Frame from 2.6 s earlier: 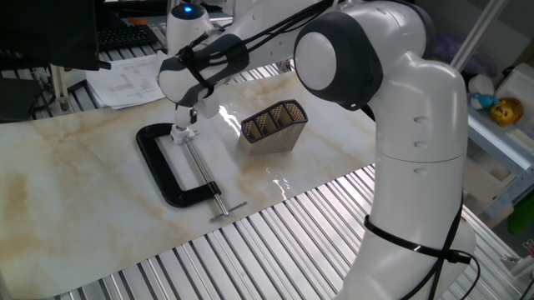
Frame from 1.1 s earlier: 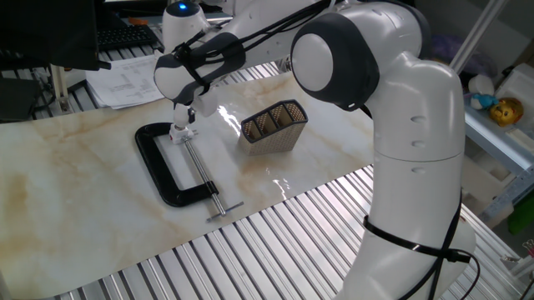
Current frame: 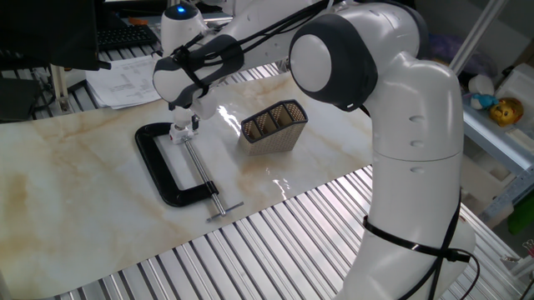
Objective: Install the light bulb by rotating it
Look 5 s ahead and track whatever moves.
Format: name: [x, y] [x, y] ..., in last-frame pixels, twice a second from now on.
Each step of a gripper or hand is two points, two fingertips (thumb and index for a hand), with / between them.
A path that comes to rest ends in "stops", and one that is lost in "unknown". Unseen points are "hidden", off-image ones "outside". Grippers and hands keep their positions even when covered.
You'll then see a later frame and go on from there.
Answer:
gripper: [191, 123]/[175, 111] [189, 118]/[167, 102] [190, 110]/[163, 97] [196, 107]/[167, 98] [206, 102]/[176, 96] [215, 97]/[184, 94] [217, 92]/[188, 93] [201, 94]/[174, 99] [194, 102]/[169, 110] [196, 107]/[170, 112] [196, 111]/[170, 114]

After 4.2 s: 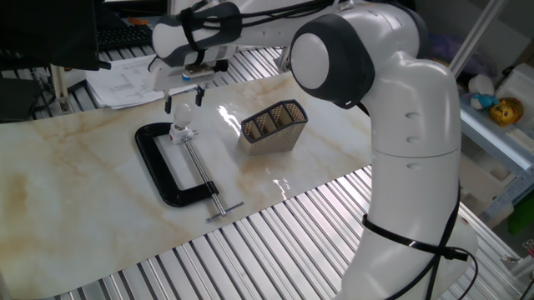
white light bulb: [182, 116] [182, 116] [183, 116] [183, 116] [184, 116] [184, 116] [184, 116] [182, 117] [169, 118] [169, 115] [167, 112]
white bulb socket: [181, 134] [181, 134] [181, 134] [181, 134] [181, 134] [181, 134] [181, 134] [179, 136] [167, 137] stops
gripper: [195, 105]/[169, 112] [196, 109]/[169, 112] [197, 111]/[170, 115] [199, 111]/[173, 116] [199, 111]/[173, 116] [199, 111]/[173, 116] [199, 111]/[173, 116] [192, 113]/[178, 115] [179, 115]/[164, 116] [178, 114]/[162, 116] [175, 106]/[159, 107]

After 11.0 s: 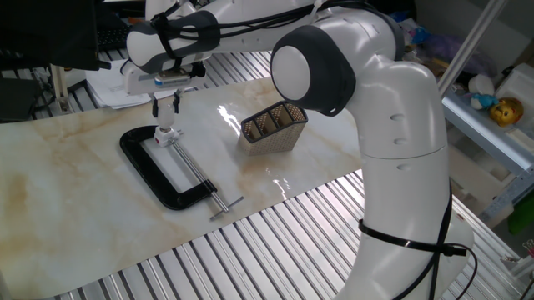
human hand: outside outside outside outside outside outside [20, 137]/[51, 160] [69, 150]/[95, 175] [130, 167]/[149, 193] stops

